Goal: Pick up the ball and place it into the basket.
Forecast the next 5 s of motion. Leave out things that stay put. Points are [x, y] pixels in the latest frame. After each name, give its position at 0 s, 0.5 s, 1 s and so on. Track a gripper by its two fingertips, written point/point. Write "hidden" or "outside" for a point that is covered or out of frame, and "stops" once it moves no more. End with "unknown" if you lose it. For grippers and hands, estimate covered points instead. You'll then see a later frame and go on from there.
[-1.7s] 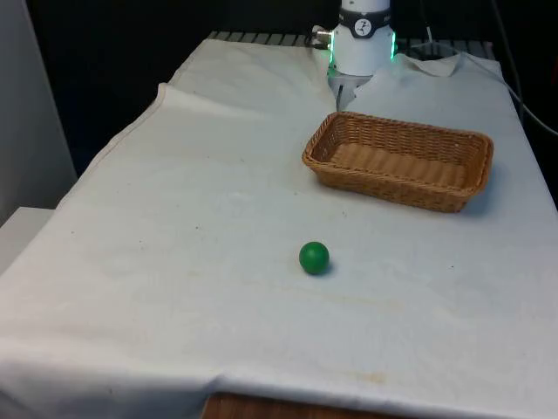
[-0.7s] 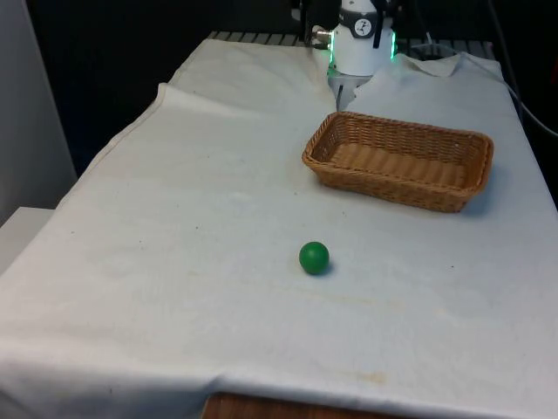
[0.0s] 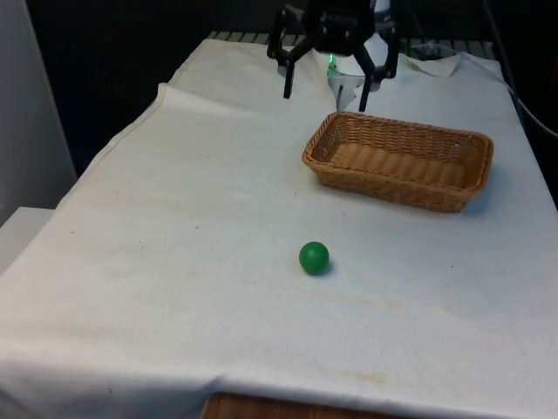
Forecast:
green ball: [314, 258] [314, 258] [314, 258] [314, 258] [314, 258] [313, 258] [307, 258] [303, 255] [306, 238] [309, 221] [317, 184]
black two-finger gripper: [286, 97]/[362, 110] [286, 128]/[362, 139] [277, 166]/[351, 175] [275, 210]/[346, 218] [280, 239]/[348, 246] [277, 254]/[343, 261] [262, 255]/[327, 262] [269, 257]/[332, 262] [282, 248]/[329, 251] [294, 239]/[325, 240] [303, 205]/[332, 206]

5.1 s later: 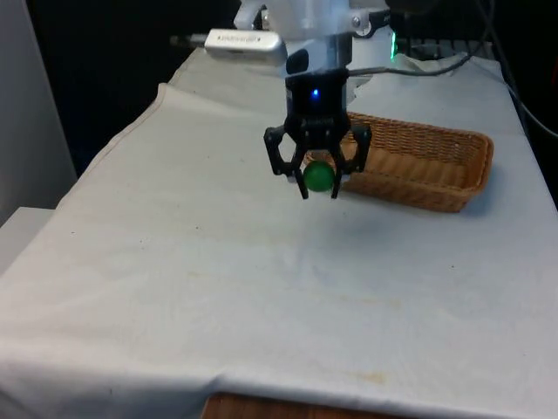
green ball: [319, 176] [316, 142] [322, 126] [328, 109] [334, 99] [330, 96] [344, 91] [370, 101] [389, 121] [398, 134] [401, 155]
black two-finger gripper: [305, 197]/[334, 197] [303, 164]/[331, 164] [309, 147]/[337, 148] [316, 131]/[343, 132] [321, 120]/[348, 119] [316, 117]/[343, 118] [330, 111]/[356, 113] [356, 119]/[381, 121] [375, 138]/[399, 140] [384, 151]/[407, 153] [388, 168]/[412, 170]

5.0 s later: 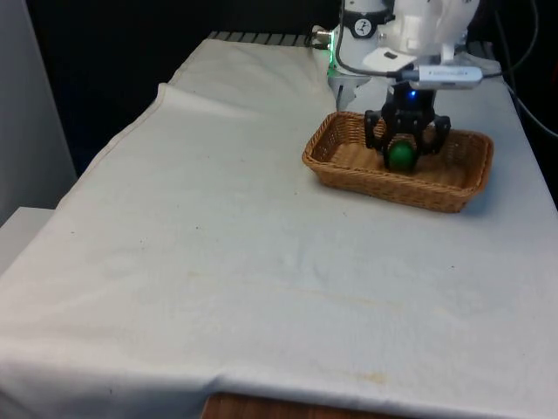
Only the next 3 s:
black two-finger gripper: [388, 168]/[412, 170] [375, 168]/[423, 174] [373, 159]/[429, 164] [374, 135]/[432, 138] [360, 109]/[421, 111] [342, 84]/[406, 85] [324, 59]/[391, 58]

